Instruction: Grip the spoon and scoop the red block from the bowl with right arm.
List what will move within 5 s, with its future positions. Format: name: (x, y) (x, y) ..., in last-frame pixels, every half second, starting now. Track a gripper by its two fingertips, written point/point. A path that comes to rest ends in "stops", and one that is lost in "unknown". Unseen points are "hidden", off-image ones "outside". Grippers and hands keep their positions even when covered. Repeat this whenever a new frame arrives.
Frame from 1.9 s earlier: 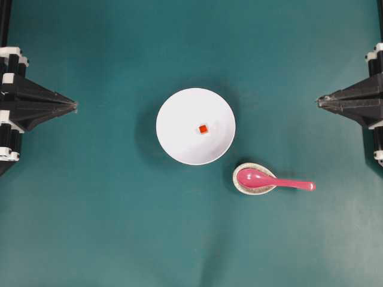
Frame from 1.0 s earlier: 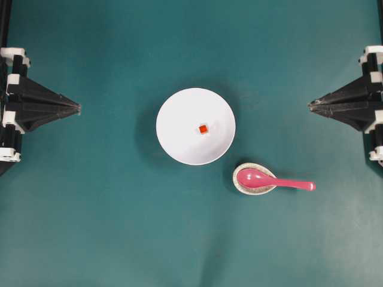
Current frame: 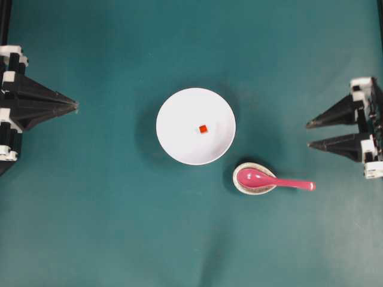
pink spoon: (272, 181) (272, 181) (272, 181) (272, 181) (272, 181) (272, 181) (273, 181) (273, 182) (270, 177) (249, 145) (236, 121)
robot's right gripper: (314, 156)/(309, 120) (308, 185)/(304, 154) (299, 198)/(300, 167) (297, 196)/(299, 165) (297, 196)/(298, 164) (298, 194)/(298, 166) (298, 192)/(298, 170) (298, 193)/(298, 171) (302, 188)/(300, 164) (284, 154)/(282, 130) (267, 126)/(264, 103)

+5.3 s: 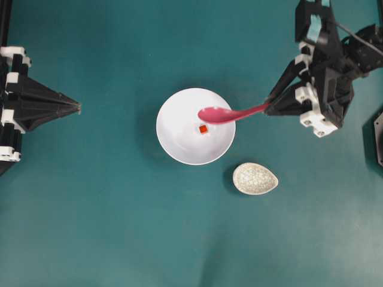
pink spoon: (235, 114) (239, 120) (231, 124) (225, 127) (220, 129) (212, 128) (198, 125) (201, 122) (207, 119) (209, 119) (224, 117)
small red block: (203, 129) (203, 129) (203, 129) (200, 128) (197, 128) (190, 126) (176, 121) (177, 120) (183, 123) (195, 136) (195, 136)
robot's right gripper: (267, 120)/(268, 99) (269, 120)/(273, 100) (248, 129)/(249, 106) (240, 126)/(241, 103) (237, 133)/(237, 111) (227, 132)/(227, 110) (215, 129)/(215, 107) (213, 126)/(214, 104) (225, 126)/(228, 105) (223, 130)/(226, 109) (243, 123)/(245, 101)

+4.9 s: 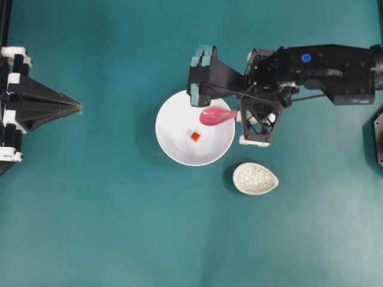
pink spoon: (224, 115) (227, 125) (226, 134) (218, 134) (217, 135) (206, 134) (209, 131) (206, 126) (198, 125) (196, 122) (197, 117)
small red block: (195, 136) (195, 136) (195, 136) (192, 136) (192, 136) (186, 128) (187, 126) (183, 123) (176, 119) (174, 116) (175, 111)
robot's right gripper: (242, 124)/(244, 101) (244, 132)/(246, 110) (242, 140)/(244, 118) (237, 141)/(238, 119) (237, 142)/(239, 120) (223, 141)/(224, 120) (229, 139)/(231, 118) (224, 133)/(227, 113) (216, 133)/(219, 112) (216, 125)/(219, 104) (217, 119)/(220, 99)

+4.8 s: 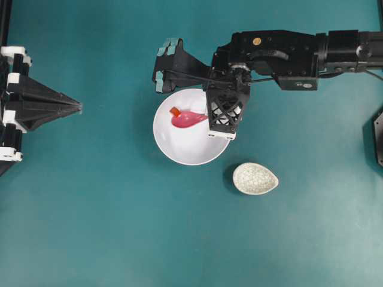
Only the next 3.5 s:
pink spoon: (197, 118) (196, 115) (204, 114) (209, 114) (210, 108) (205, 98) (210, 102) (209, 102)
small red block: (175, 111) (176, 112) (184, 112) (189, 111) (189, 104) (182, 95) (187, 98) (186, 98)
robot's right gripper: (217, 121)/(220, 100) (216, 119)/(219, 99) (224, 122)/(227, 101) (232, 128)/(236, 108) (234, 122)/(237, 100) (230, 112)/(234, 88) (237, 116)/(241, 92) (235, 116)/(239, 91)

